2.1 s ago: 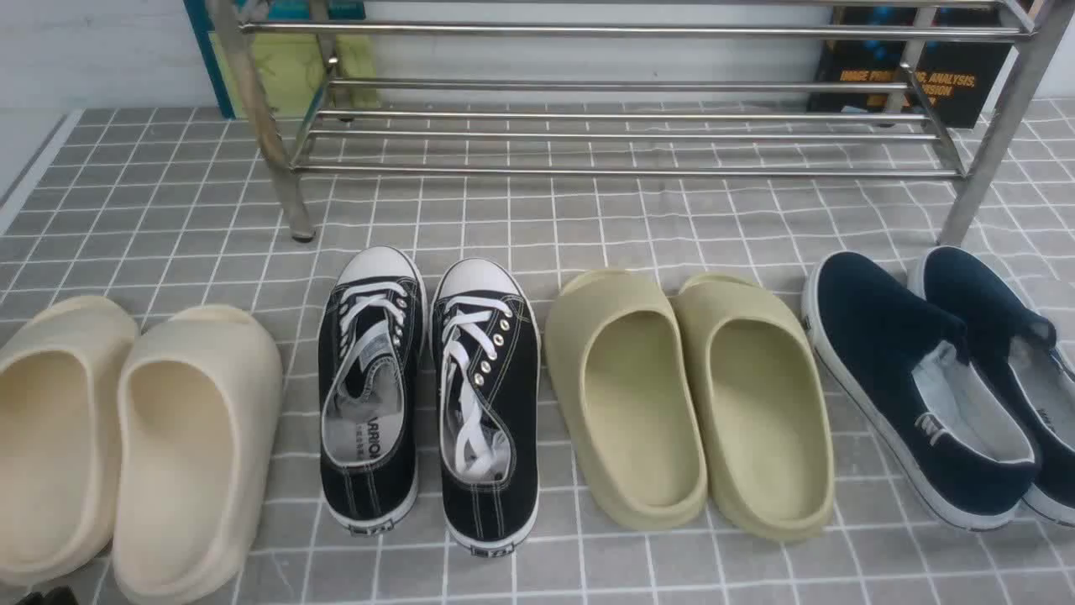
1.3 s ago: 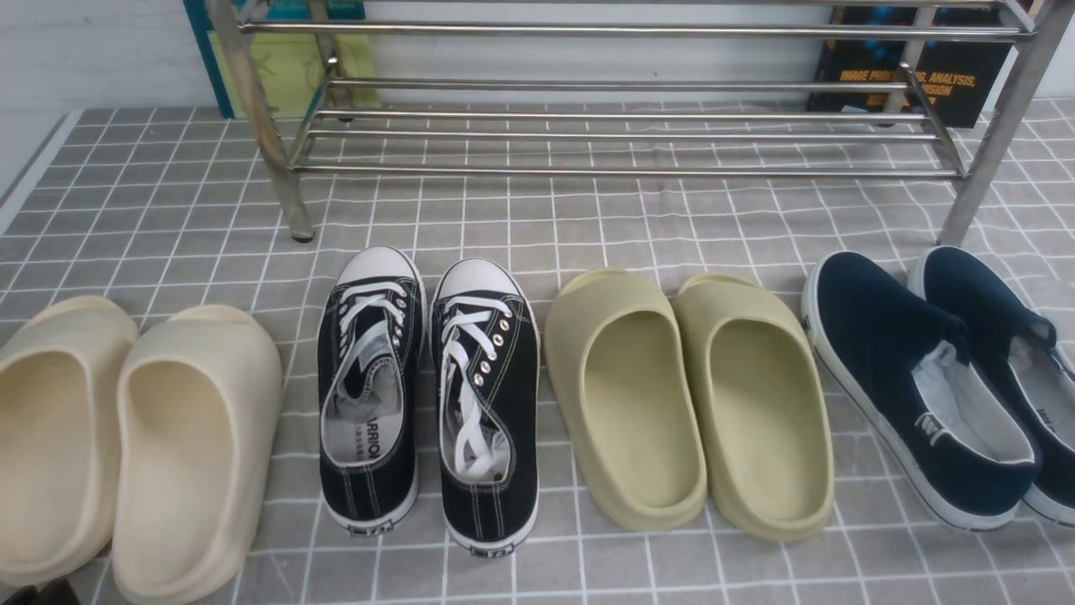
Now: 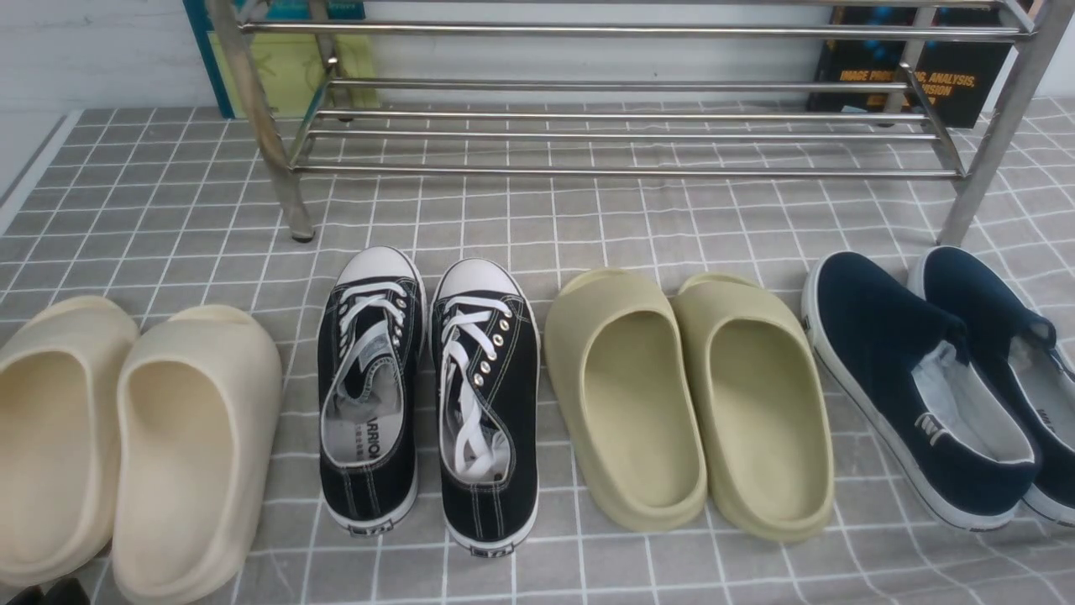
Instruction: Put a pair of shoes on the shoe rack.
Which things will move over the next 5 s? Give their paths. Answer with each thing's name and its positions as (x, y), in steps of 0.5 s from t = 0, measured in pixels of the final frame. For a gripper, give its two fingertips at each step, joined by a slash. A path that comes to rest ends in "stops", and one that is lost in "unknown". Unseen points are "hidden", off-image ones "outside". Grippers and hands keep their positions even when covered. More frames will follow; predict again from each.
black lace-up sneaker: (371, 390) (371, 390) (371, 390) (371, 390) (371, 390) (370, 387) (368, 383) (392, 215) (397, 188) (416, 159) (418, 133)
robot's left gripper: outside/(71, 603) (61, 599)/(91, 589) (112, 555)/(102, 529) outside (70, 459)/(71, 459) (281, 444)/(344, 437) (331, 455)/(331, 455) (300, 230)/(300, 230) (344, 250)/(344, 250) (375, 190)/(375, 190) (382, 170)/(382, 170)

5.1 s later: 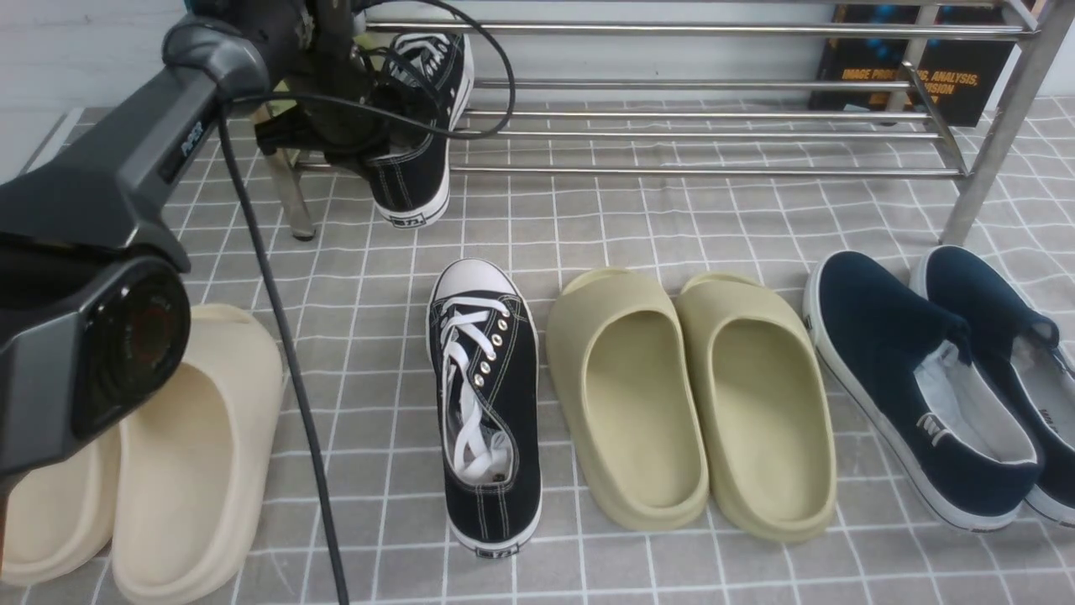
black lace-up sneaker: (487, 408) (487, 408) (487, 408) (487, 408) (487, 408) (485, 408) (480, 404) (484, 323) (503, 187) (517, 119) (516, 138)
robot's left gripper: (381, 171)/(384, 170) (335, 105)/(380, 96) (299, 52)/(347, 44) (408, 420)/(453, 421) (446, 448)/(483, 449) (421, 474)/(452, 476) (444, 472)/(449, 472) (446, 315)/(447, 315) (473, 244)/(473, 244) (496, 159)/(496, 159) (473, 151)/(498, 138)

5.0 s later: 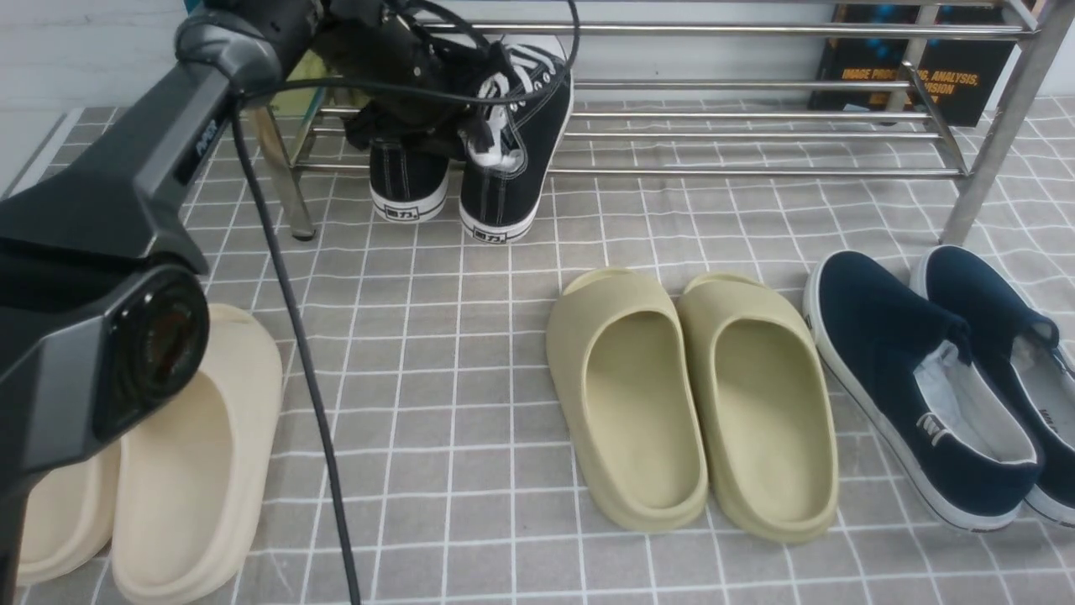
robot's left gripper: (473, 151)/(498, 138) outside outside outside outside outside (6, 558)/(6, 558) outside stops

